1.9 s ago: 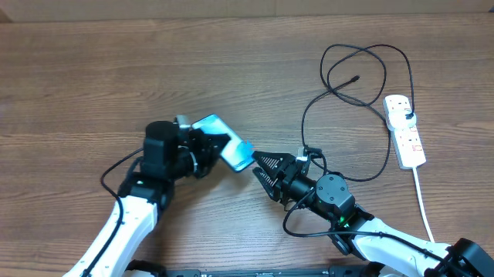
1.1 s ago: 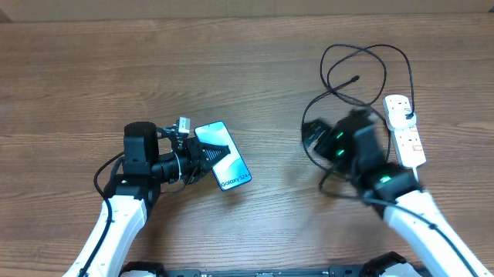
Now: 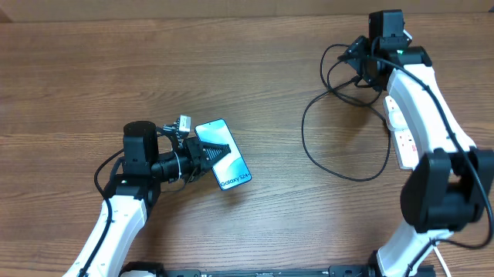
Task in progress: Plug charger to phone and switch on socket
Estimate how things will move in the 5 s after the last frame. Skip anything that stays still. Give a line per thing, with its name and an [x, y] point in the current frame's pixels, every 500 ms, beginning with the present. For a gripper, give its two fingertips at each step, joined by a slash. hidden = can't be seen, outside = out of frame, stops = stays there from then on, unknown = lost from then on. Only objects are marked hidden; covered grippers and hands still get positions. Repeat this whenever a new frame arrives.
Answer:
Galaxy smartphone: [223, 155] [223, 155] [223, 155] [223, 155] [224, 154] [227, 152] [228, 145] [228, 139] stops
black charger cable: [357, 105] [357, 105] [357, 105] [357, 106] [358, 106] [359, 107] [358, 120] [355, 133] [344, 139] [338, 139] [338, 139]
robot's left gripper: [226, 150]/[226, 150] [226, 150]/[226, 150] [226, 150]/[226, 150] [226, 150]/[226, 150] [226, 150]/[226, 150] [230, 148]/[230, 148] [234, 143]/[234, 143] [234, 137]/[234, 137] [234, 134]/[234, 134] [234, 134]/[234, 134] [236, 139]/[236, 139]
robot's right gripper: [352, 55]/[372, 74] [346, 63]/[363, 80] [344, 74]/[356, 86] [342, 80]/[348, 85] [346, 82]/[346, 82] [352, 70]/[352, 70] [319, 129]/[319, 129] [308, 195]/[308, 195] [260, 213]/[260, 213] [246, 204]/[246, 204] [245, 203]/[245, 203]

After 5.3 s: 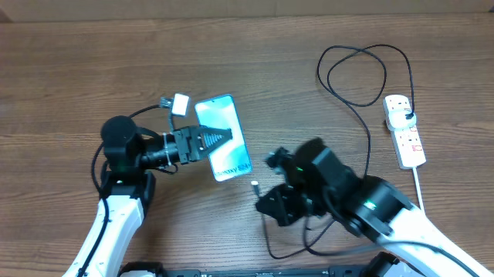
robot's right gripper: [259, 207]/[259, 207] [258, 213]/[258, 213] [241, 211]/[241, 211] [236, 206]/[236, 206] [237, 201]/[237, 201] [235, 204]/[235, 204] [234, 202]/[234, 202] [236, 199]/[236, 199] [236, 203]/[236, 203] [236, 204]/[236, 204] [268, 192]/[268, 192]

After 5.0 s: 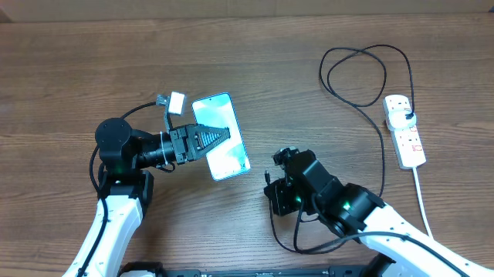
black charger cable: [347, 137] [336, 140] stops
robot's left gripper: [229, 135]/[229, 135] [230, 136]/[230, 136] [228, 127]/[228, 127] [227, 124]/[227, 124] [228, 130]/[228, 130] [231, 130]/[231, 130] [234, 130]/[234, 130] stops
robot's right gripper: [268, 192]/[268, 192] [240, 206]/[240, 206] [243, 199]/[243, 199] [242, 202]/[242, 202] [242, 199]/[242, 199] [242, 195]/[242, 195] stops

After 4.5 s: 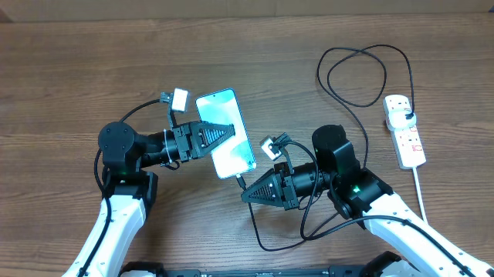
Galaxy smartphone: [225, 133] [225, 132] [225, 132] [224, 131] [224, 129] [224, 129] [225, 130] [225, 130] [224, 127] [222, 123] [222, 123]
robot's left gripper: [235, 133]/[235, 133] [235, 133]/[235, 133] [234, 132]/[234, 132] [234, 131]/[234, 131] [233, 129]/[233, 129] [233, 129]/[233, 129] [235, 133]/[235, 133] [234, 129]/[234, 129] [232, 125]/[232, 125] [231, 121]/[231, 121] [231, 120]/[231, 120]
robot's right gripper: [243, 196]/[243, 196] [243, 194]/[243, 194] [243, 192]/[243, 192] [244, 190]/[244, 190] [242, 186]/[242, 186] [245, 184]/[245, 184] [251, 184]/[251, 184] [249, 184]/[249, 184] [247, 179]/[247, 179] stops

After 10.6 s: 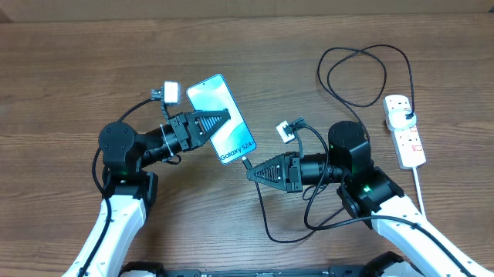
Galaxy smartphone: [222, 119] [221, 119] [221, 118] [222, 119] [224, 122] [227, 126] stops
robot's left gripper: [229, 117]/[229, 117] [229, 117]/[229, 117] [229, 117]/[229, 117] [233, 116]/[233, 116] [233, 117]/[233, 117] [236, 123]/[236, 123] [234, 124]/[234, 124] [233, 124]/[233, 124] [233, 123]/[233, 123] [232, 124]/[232, 124] [236, 127]/[236, 127]
robot's right gripper: [249, 174]/[249, 174] [249, 176]/[249, 176] [249, 174]/[249, 174] [249, 172]/[249, 172] [248, 171]/[248, 170] [248, 177]/[252, 170] [264, 182]/[283, 169] [242, 188]/[263, 172] [242, 169]/[247, 166] [240, 165]/[241, 164] [240, 181]/[255, 173]

